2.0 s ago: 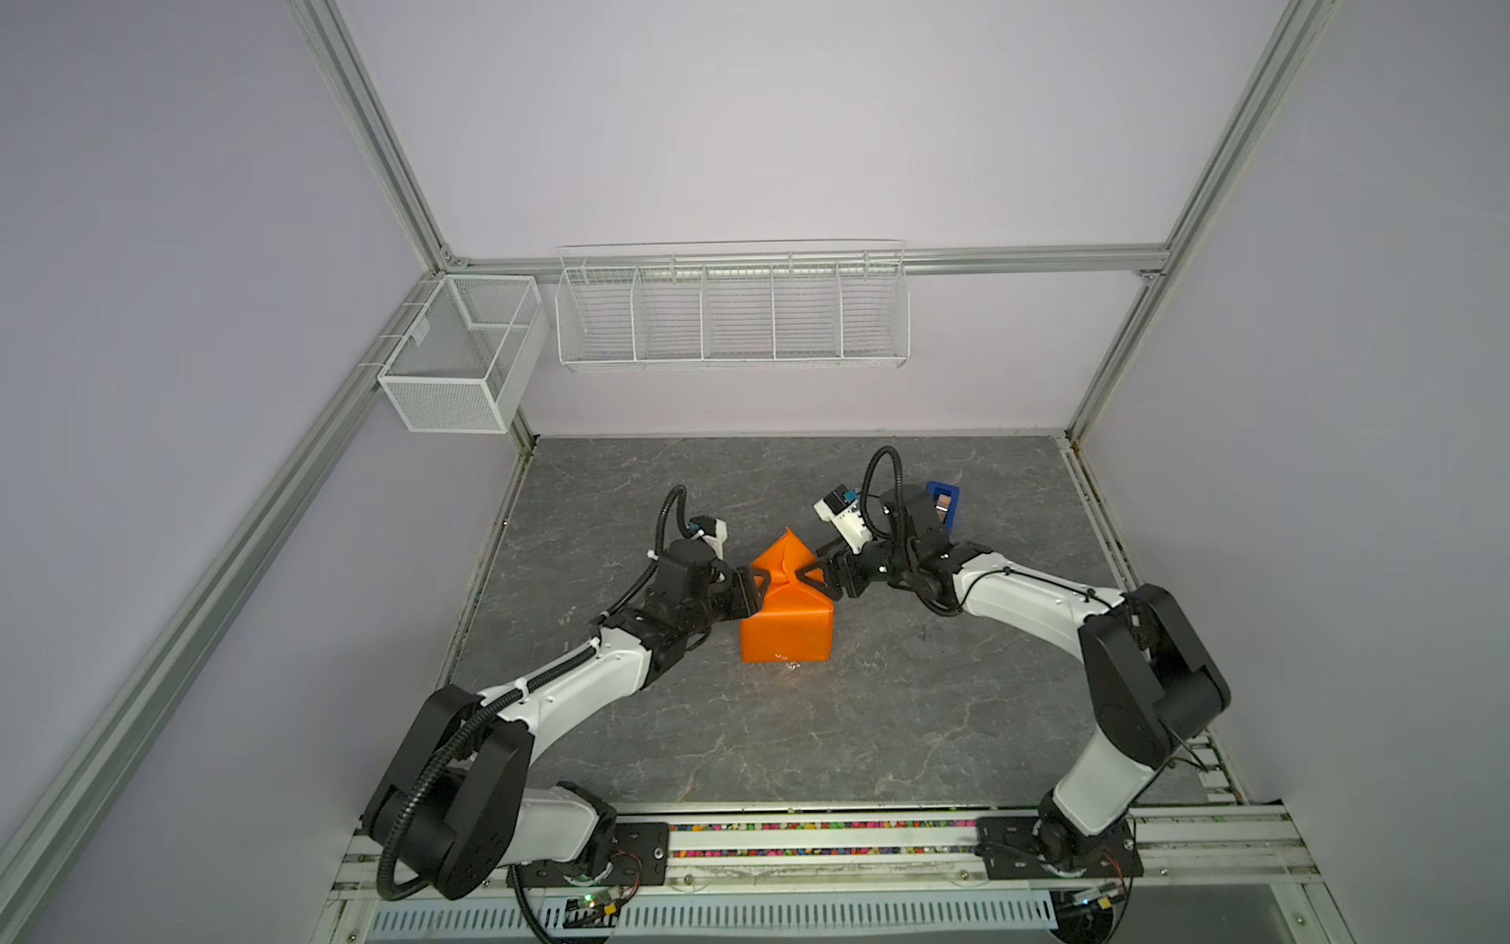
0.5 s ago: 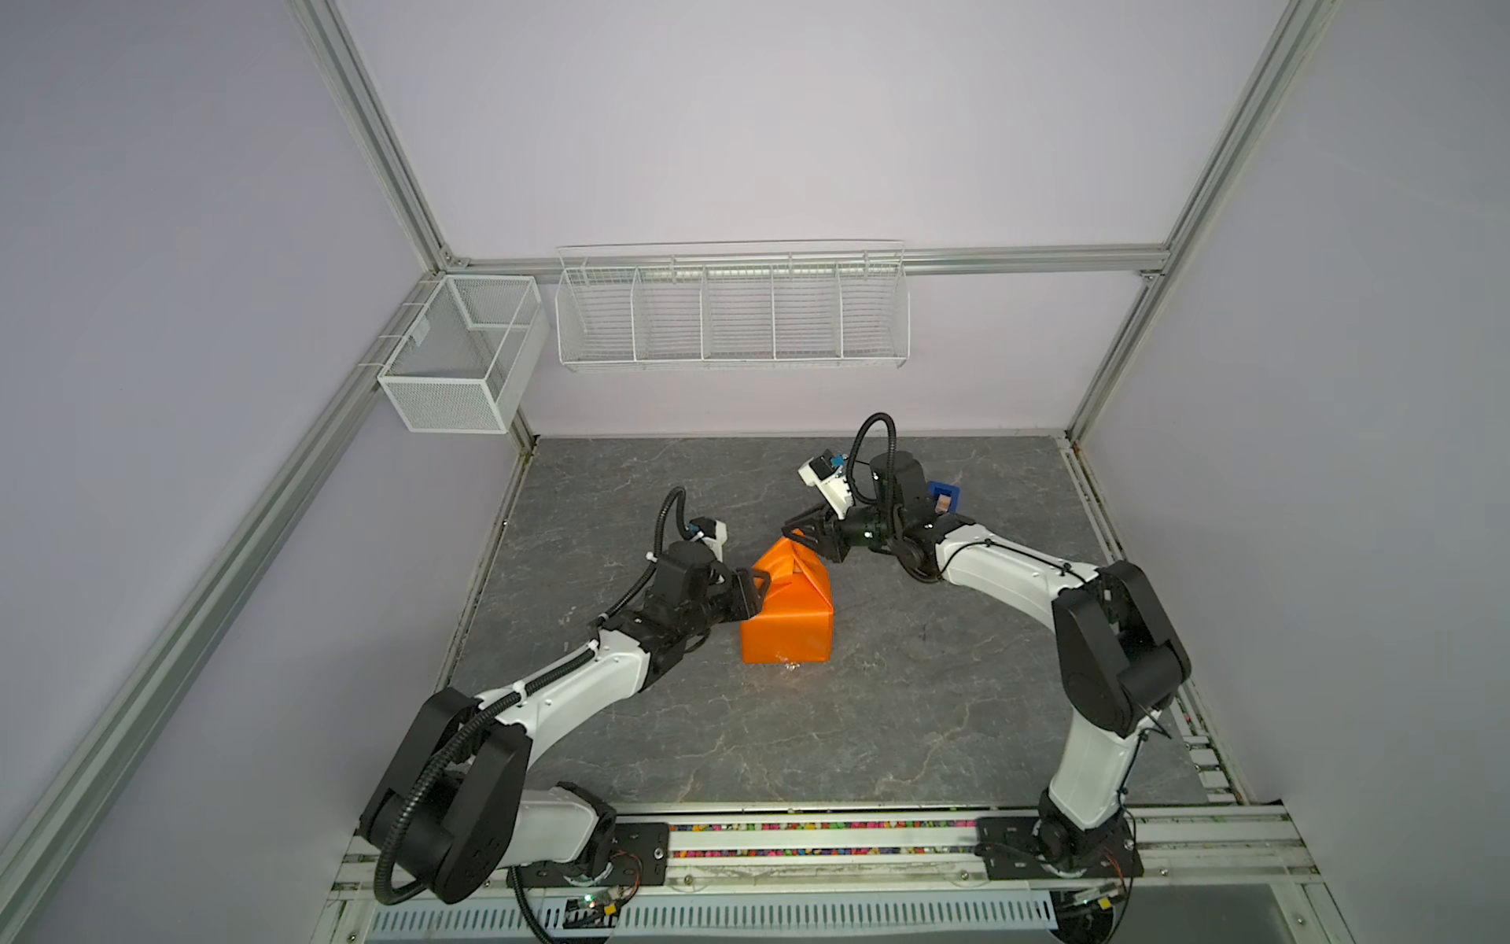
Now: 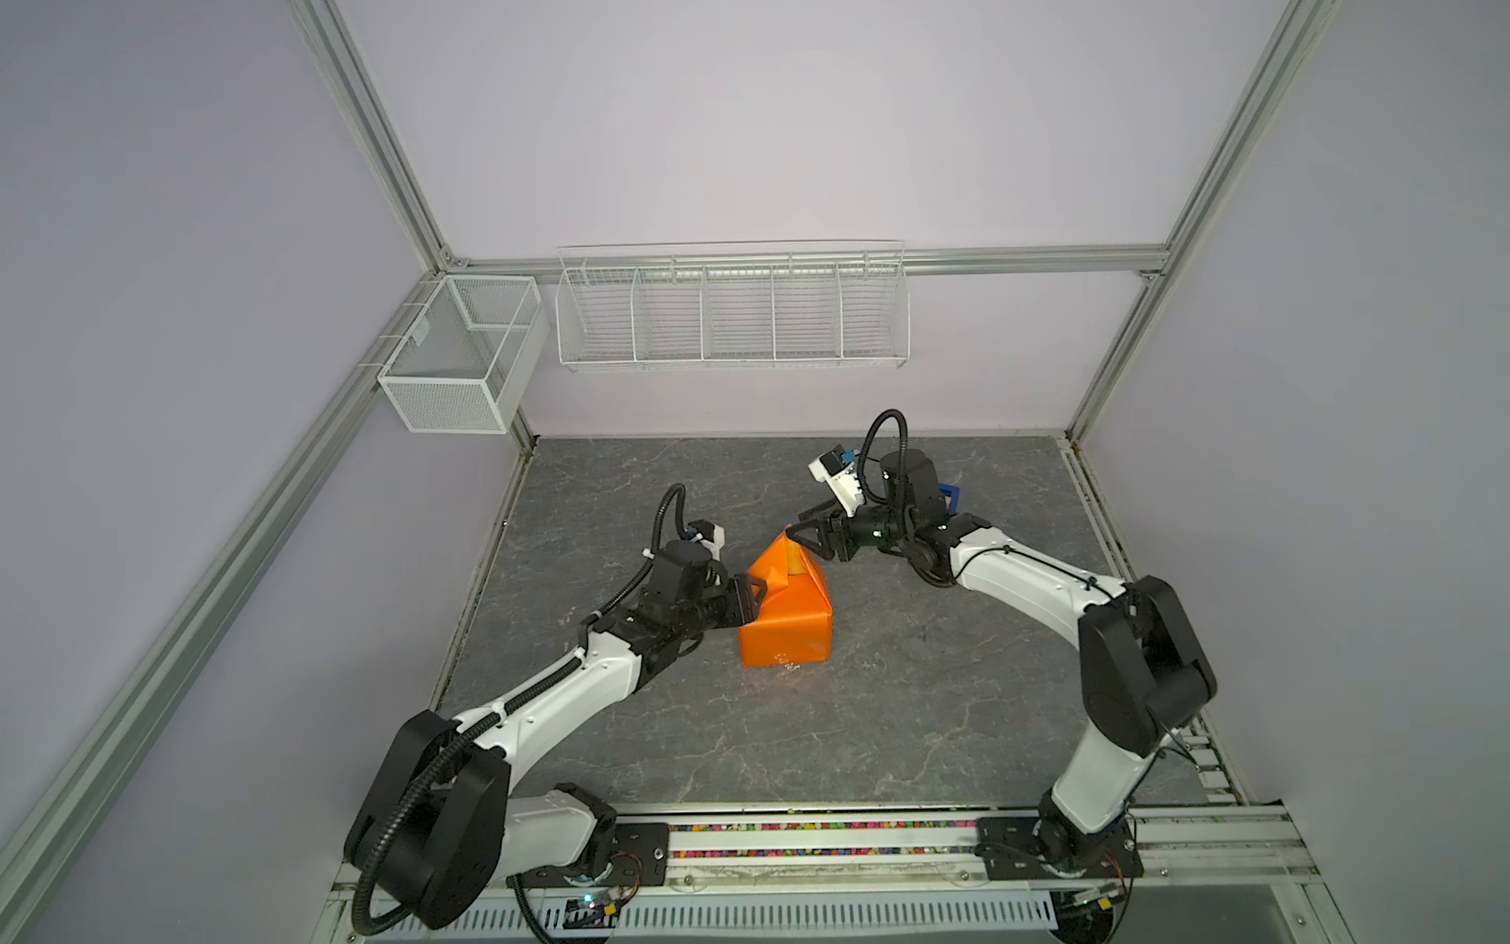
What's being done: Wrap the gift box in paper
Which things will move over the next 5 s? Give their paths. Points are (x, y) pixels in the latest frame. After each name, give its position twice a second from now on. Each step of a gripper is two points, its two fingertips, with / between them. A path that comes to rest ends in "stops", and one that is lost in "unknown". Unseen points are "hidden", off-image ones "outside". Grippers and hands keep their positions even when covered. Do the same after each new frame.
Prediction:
robot's left gripper: (734, 591)/(764, 588) (727, 588)/(761, 592) (732, 578)/(765, 584) (740, 577)/(772, 583) (739, 577)/(771, 582) (734, 575)/(767, 580) (750, 544)/(781, 549) (757, 527)/(783, 531) (752, 507)/(779, 514) (776, 526)/(796, 532) (787, 532)/(789, 533)
robot's right gripper: (787, 532)/(800, 519) (825, 548)/(850, 536) (824, 567)/(848, 556) (807, 586)/(832, 575) (799, 580)/(834, 568) (787, 582)/(825, 572) stops

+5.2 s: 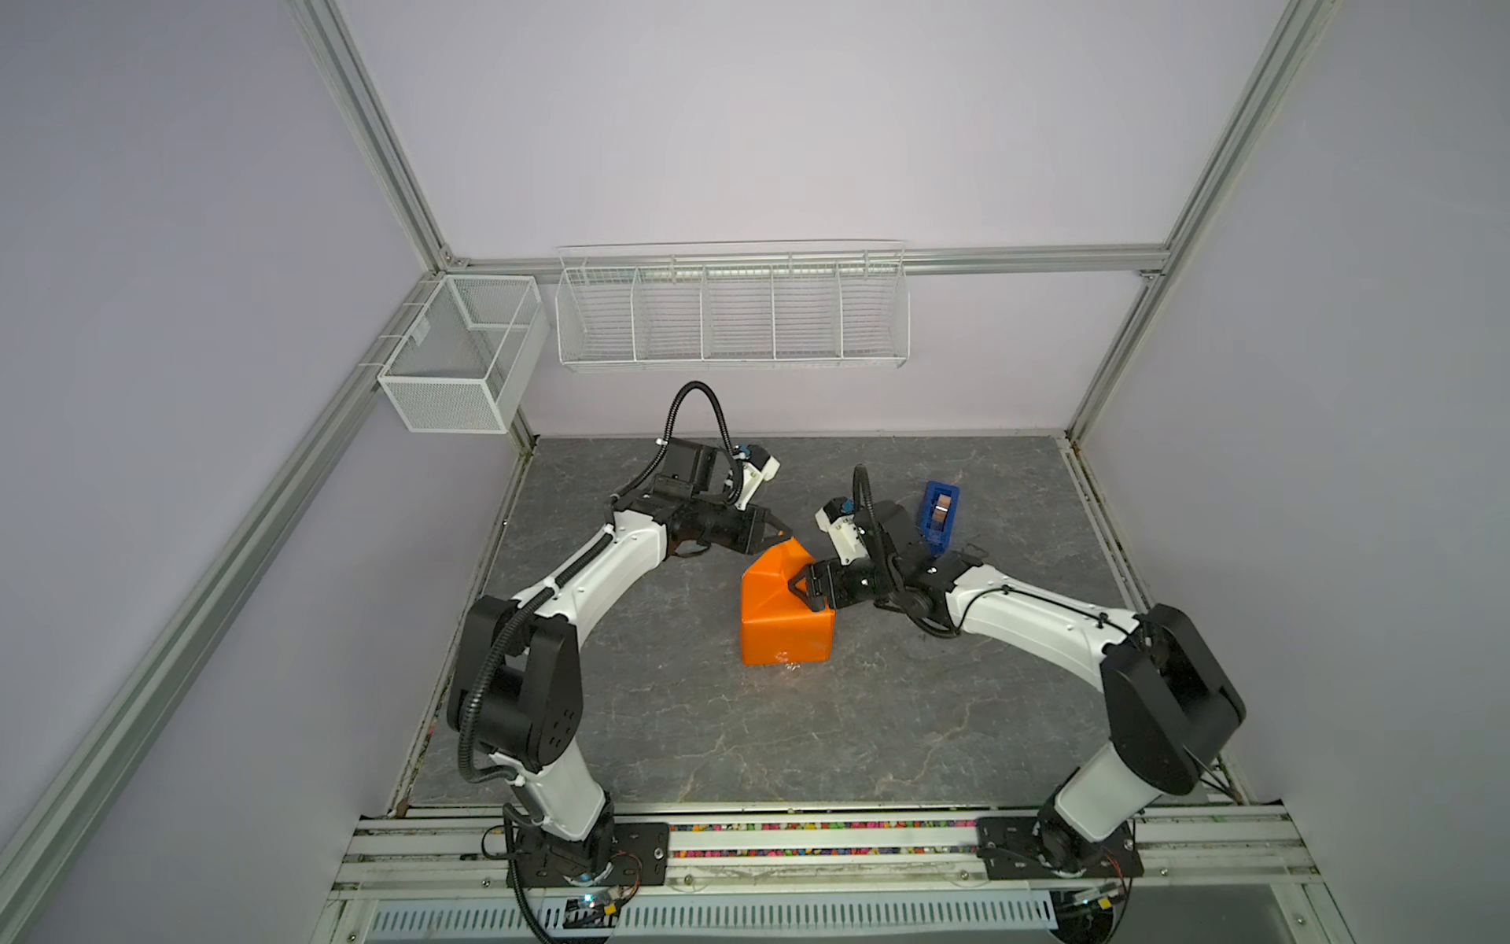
robot's left gripper: (789, 533)/(790, 534) (789, 537)/(790, 537) (787, 547)/(789, 548) (789, 561)/(790, 562) (791, 568)/(793, 569) (792, 579)/(793, 579) (790, 578)/(791, 579) (789, 571)/(790, 572) (789, 569)/(790, 569) (789, 568)/(790, 568) (794, 595)/(796, 595)
robot's right gripper: (789, 586)/(827, 576) (785, 586)/(826, 580) (784, 586)/(825, 582) (798, 593)/(839, 589) (839, 629)/(852, 629) (809, 657)/(814, 658) (842, 619)/(853, 621) (840, 602)/(845, 604) (828, 600)/(832, 602) (816, 602)/(819, 603) (814, 602)/(817, 603)

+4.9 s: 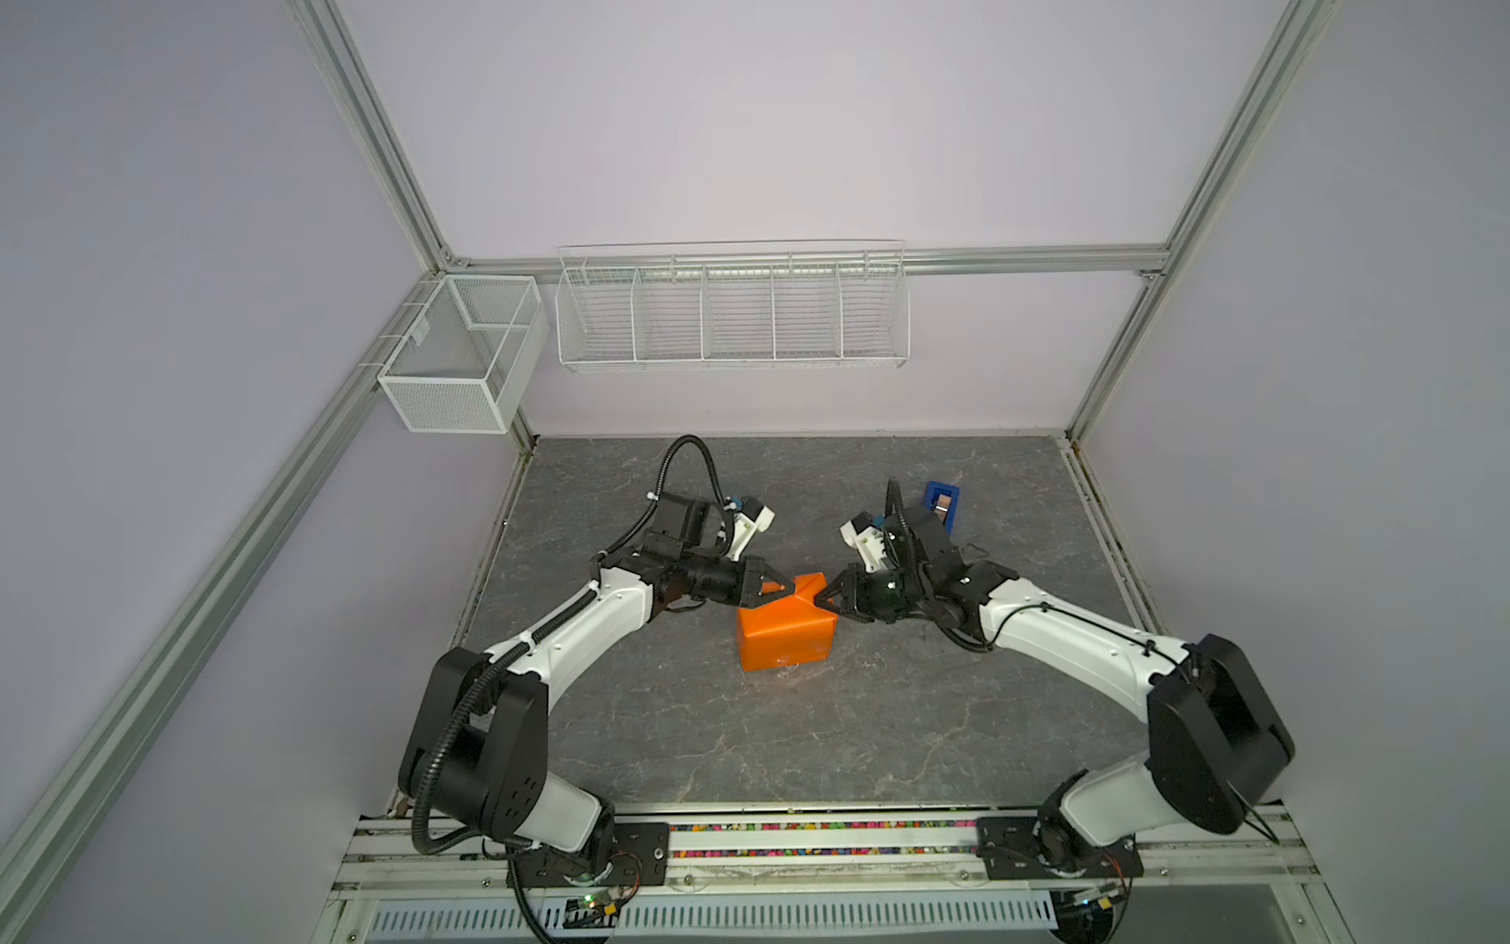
robot's left gripper: (791, 588)/(793, 588) (795, 614)/(797, 614) (789, 609)/(802, 610) (781, 604)/(795, 604) (781, 607)/(794, 607) (782, 608)/(793, 608) (774, 605)/(786, 604) (753, 583)/(772, 586) (752, 622)/(767, 621) stops
robot's right gripper: (814, 601)/(817, 602) (816, 603)/(819, 604) (821, 615)/(840, 623) (799, 617)/(824, 640) (789, 607)/(819, 651) (784, 596)/(809, 644) (786, 603)/(806, 641) (788, 610)/(807, 633) (789, 614)/(807, 625) (791, 618)/(828, 634) (788, 621)/(808, 632)

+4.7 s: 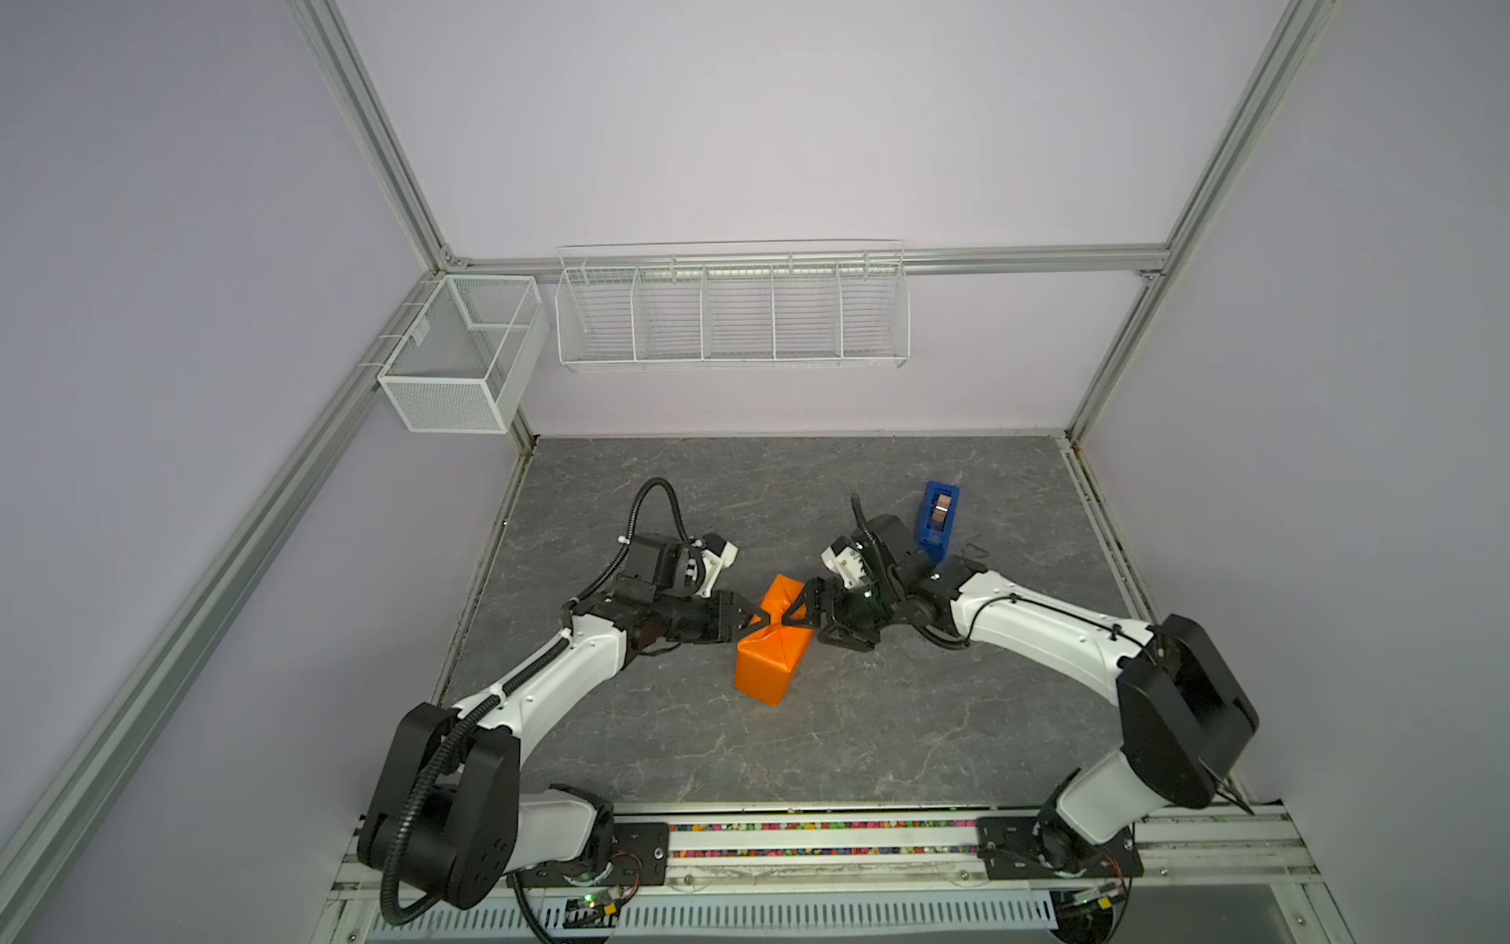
robot's right gripper: (783, 620)/(818, 637) (786, 621)/(800, 628) (780, 620)/(791, 624) (782, 619)/(790, 622) (784, 618)/(792, 621) (783, 618)/(790, 621) (792, 609)/(811, 615) (878, 534)/(896, 546) (933, 513)/(945, 528) (934, 517)/(942, 529) (933, 525)/(939, 539)

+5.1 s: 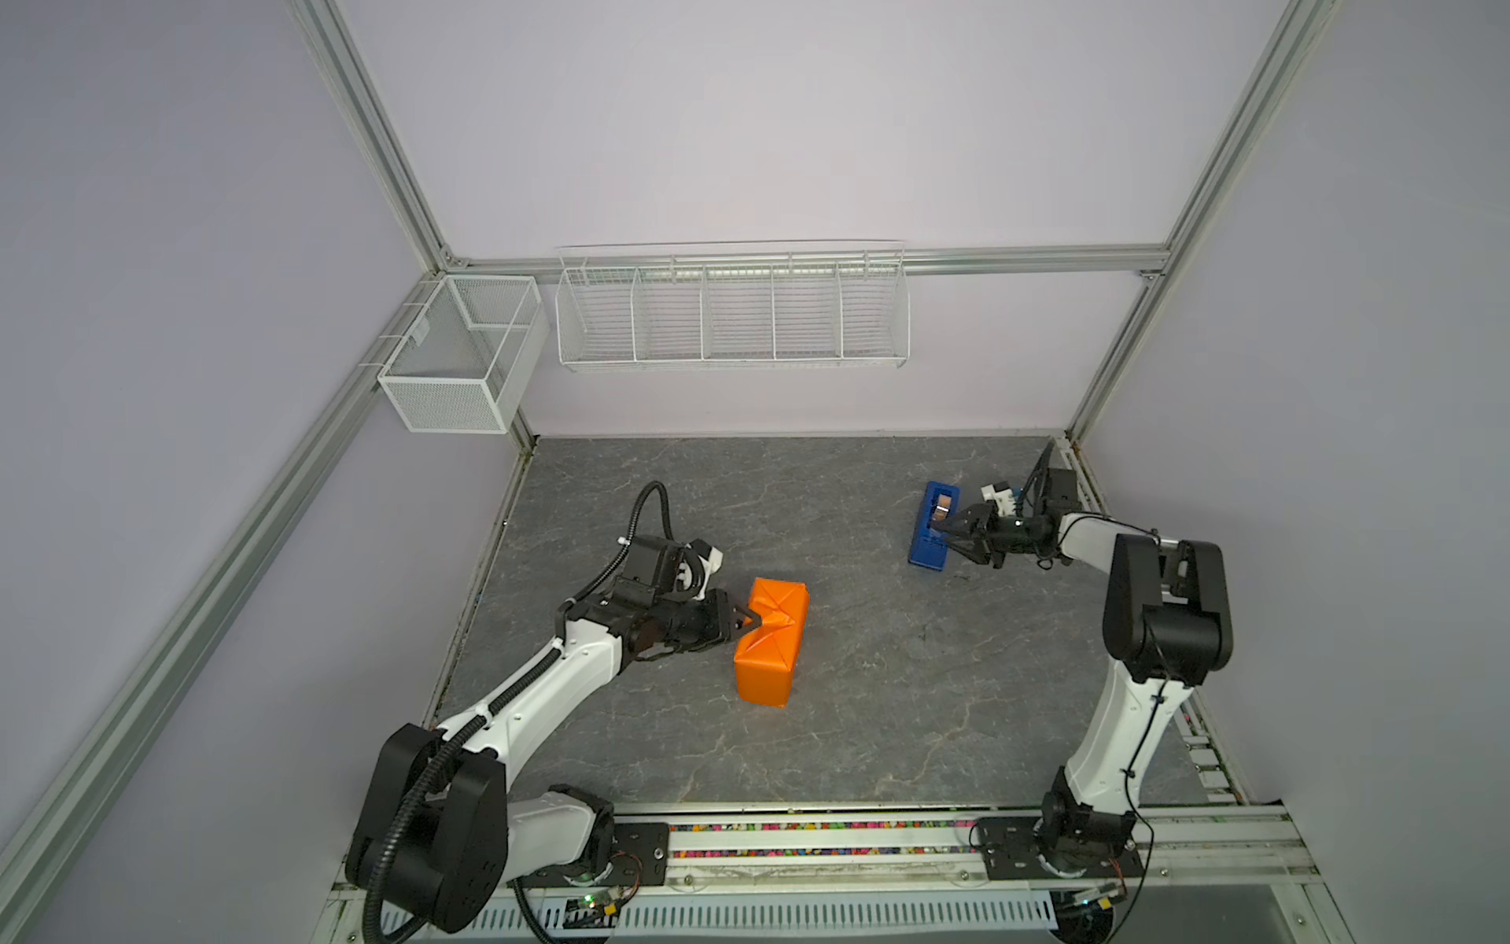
robot's right gripper: (936, 526)/(942, 541) (928, 524)/(931, 533) (931, 524)/(931, 526) (926, 538)/(927, 540) (927, 575)/(928, 576) (937, 583)/(939, 584) (923, 577)/(947, 598) (917, 560)/(930, 576) (921, 558)/(926, 564) (929, 565)/(930, 567) (939, 591)/(940, 592)

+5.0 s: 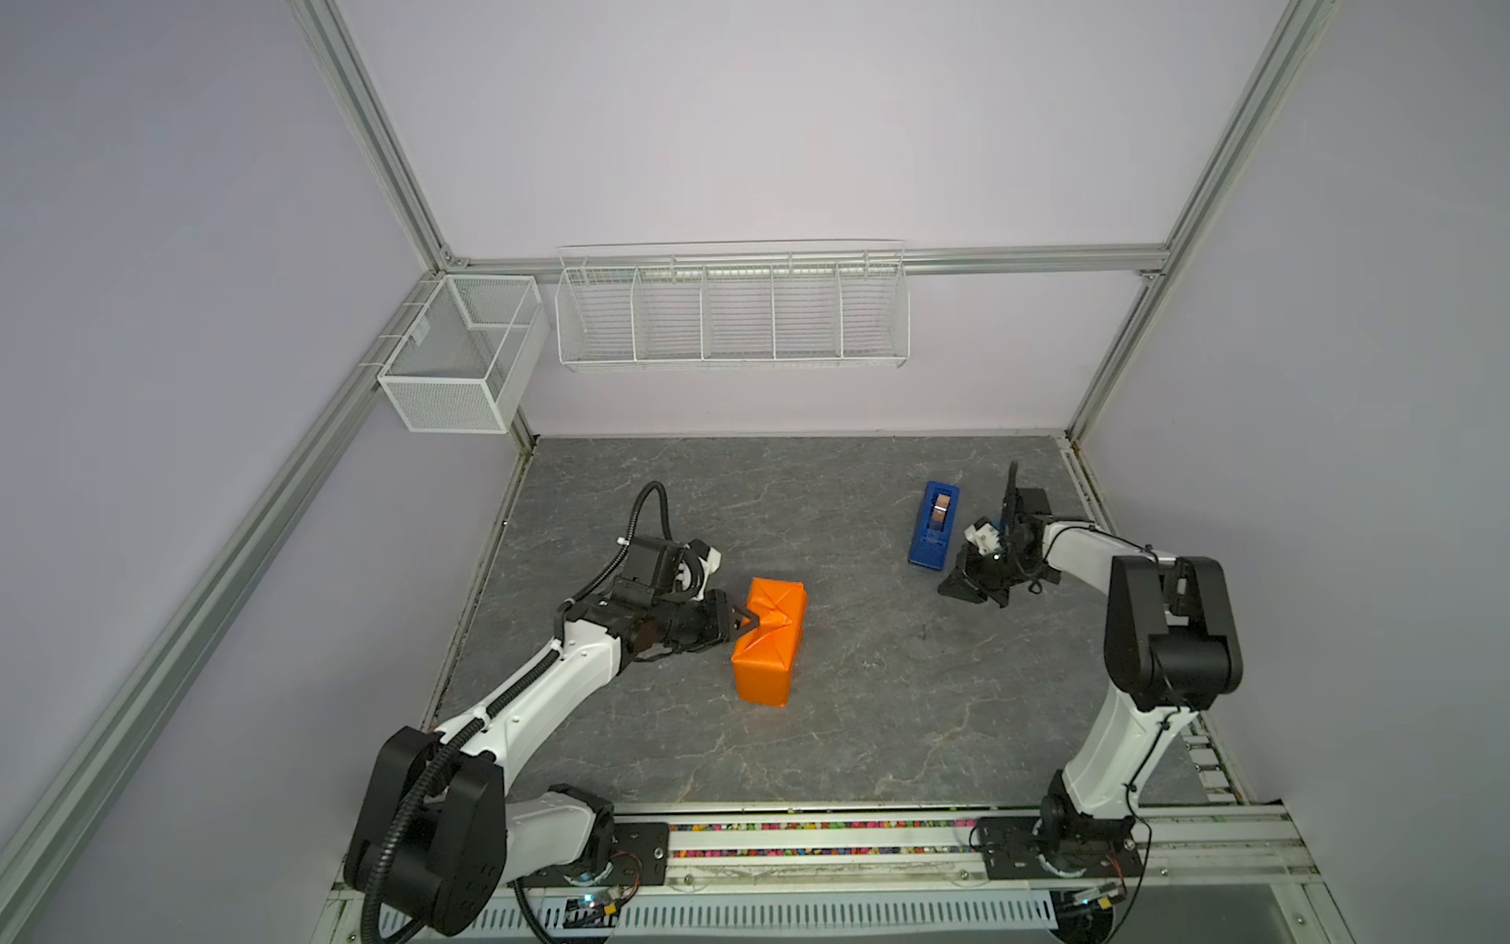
robot's right gripper: (939, 591)/(940, 592) (850, 583)/(851, 583) (778, 627)/(780, 627) (776, 634)/(778, 634) (781, 636)/(783, 636) (781, 636)/(783, 637) (795, 628)/(809, 632) (797, 607)/(809, 608) (777, 623)/(780, 623) (823, 651)/(826, 651) (793, 610)/(809, 615)

